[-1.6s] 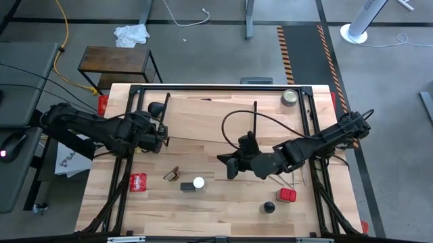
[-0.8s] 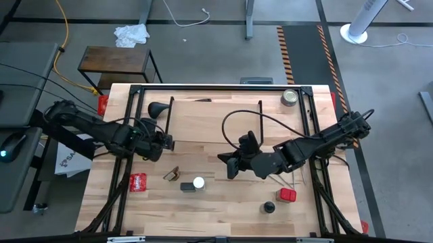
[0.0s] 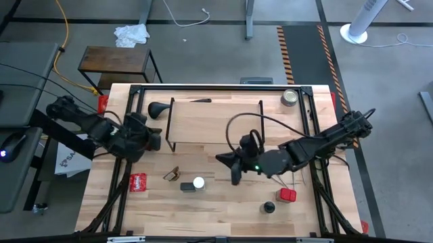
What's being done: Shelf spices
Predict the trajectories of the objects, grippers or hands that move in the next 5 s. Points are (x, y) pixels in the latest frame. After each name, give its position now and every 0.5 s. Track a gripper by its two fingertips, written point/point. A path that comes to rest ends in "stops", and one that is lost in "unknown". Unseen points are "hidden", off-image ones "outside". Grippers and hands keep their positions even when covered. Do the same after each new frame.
robot's left gripper: (162, 130)/(162, 130) (169, 164)/(169, 165) (183, 172)/(179, 186) (195, 164)/(195, 178) (180, 187)/(182, 202) (172, 182)/(170, 197) (175, 173)/(173, 189) (202, 171)/(200, 185) (203, 175)/(201, 189) (201, 177)/(201, 190) (203, 176)/(203, 185)
robot's right gripper: (217, 157)/(217, 157) (230, 182)/(230, 182) (244, 199)/(246, 190) (258, 174)/(258, 162) (254, 175)/(253, 163) (251, 177)/(254, 165) (259, 190)/(263, 180) (257, 193)/(260, 182) (256, 190)/(259, 179) stops

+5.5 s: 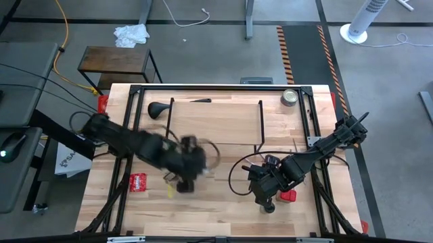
robot's left gripper: (203, 158)/(203, 169) (188, 116)/(187, 125) (185, 115)/(183, 123) (188, 110)/(185, 124) (193, 109)/(193, 124) (182, 160)/(179, 178) (179, 185)/(179, 203) (181, 182)/(182, 198) (184, 181)/(185, 196) (185, 182)/(186, 196) (197, 188)/(198, 193)
robot's right gripper: (257, 189)/(260, 177) (252, 185)/(256, 174) (250, 182)/(255, 171) (251, 182)/(255, 171) (250, 182)/(254, 171) (252, 183)/(255, 172) (256, 186)/(258, 175) (252, 188)/(255, 177) stops

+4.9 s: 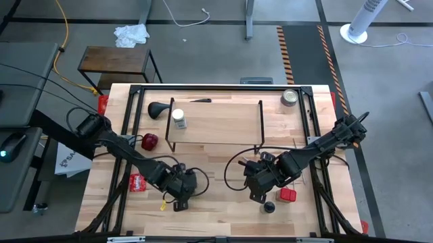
robot's left gripper: (190, 187)/(190, 193) (207, 130)/(210, 135) (191, 111)/(196, 113) (187, 119)/(192, 121) (188, 117)/(197, 119) (184, 102)/(194, 104) (179, 148)/(182, 159) (164, 173)/(167, 184) (173, 173)/(175, 185) (178, 170)/(179, 181) (180, 170)/(180, 181)
robot's right gripper: (251, 185)/(254, 174) (257, 181)/(261, 170) (256, 176)/(260, 166) (255, 175)/(260, 165) (255, 174)/(259, 164) (254, 175)/(259, 164) (254, 175)/(259, 164) (256, 178)/(259, 167) (261, 185)/(262, 173) (265, 191)/(265, 179) (271, 197)/(271, 185)

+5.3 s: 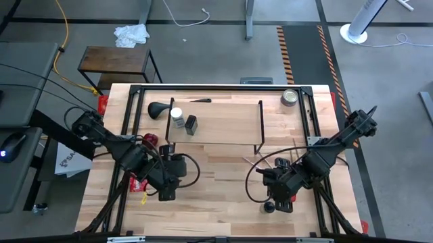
red-lidded spice container: (286, 195) hidden hidden hidden hidden hidden (285, 194) (281, 188) (279, 185) stops
metal straw: (264, 171) (264, 171) (264, 171) (264, 171) (264, 171) (264, 171) (264, 171) (259, 168) stops
robot's left gripper: (181, 168)/(181, 180) (181, 169)/(181, 180) (181, 168)/(181, 179) (181, 171)/(182, 182) (181, 172)/(181, 183) (181, 171)/(182, 183) (183, 171)/(184, 182) (183, 169)/(185, 180) (184, 167)/(186, 178) (186, 164)/(187, 175) (186, 163)/(188, 174)
robot's right gripper: (271, 198)/(271, 185) (270, 198)/(271, 186) (267, 208)/(269, 196) (266, 208)/(272, 199) (266, 209)/(272, 200) (289, 201)/(294, 190) (287, 199)/(290, 188) (286, 201)/(287, 190) (283, 201)/(285, 189) (278, 194)/(280, 183) (279, 193)/(279, 183)

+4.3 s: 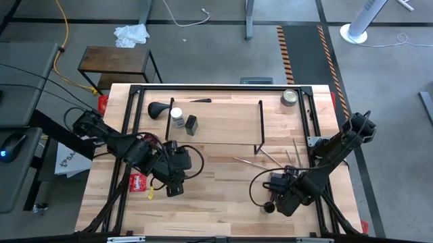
red-lidded spice container: (279, 185) (278, 185) (276, 184) (275, 185) (275, 185) (275, 184) (274, 183) (273, 183) (199, 221) (179, 231) (182, 227)
robot's left gripper: (186, 164)/(187, 175) (186, 163)/(188, 174) (186, 161)/(189, 172) (188, 160)/(191, 171) (190, 158)/(192, 169) (207, 162)/(209, 174) (211, 178)/(212, 181) (195, 191)/(195, 191) (193, 204)/(193, 204) outside (174, 242)/(174, 242)
robot's right gripper: (278, 196)/(281, 185) (278, 194)/(279, 183) (276, 191)/(276, 184) (278, 189)/(278, 189) (275, 184)/(275, 184) (276, 186)/(276, 186) (291, 180)/(291, 180) (281, 180)/(281, 180) (261, 177)/(261, 177) (271, 173)/(271, 173) (270, 173)/(270, 173)

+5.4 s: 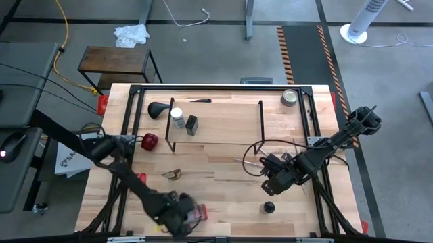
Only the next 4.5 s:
red-lidded spice container: (194, 214) (196, 213) (197, 212) (199, 212) (201, 213) (202, 213) (207, 208) (213, 203) stops
robot's left gripper: (186, 215)/(186, 215) (188, 211)/(188, 211) (190, 214)/(190, 214) (193, 211)/(193, 211) (187, 214)/(187, 214) (193, 219)/(193, 219) (206, 203)/(206, 203) (205, 199)/(205, 199) (207, 198)/(207, 198) (208, 201)/(208, 201)
robot's right gripper: (267, 175)/(267, 175) (262, 178)/(262, 178) (235, 196)/(235, 196) (227, 202)/(227, 202) (226, 202)/(226, 202) (226, 206)/(226, 206) (226, 203)/(226, 203) (228, 202)/(228, 202) (228, 202)/(228, 202) (224, 205)/(224, 205)

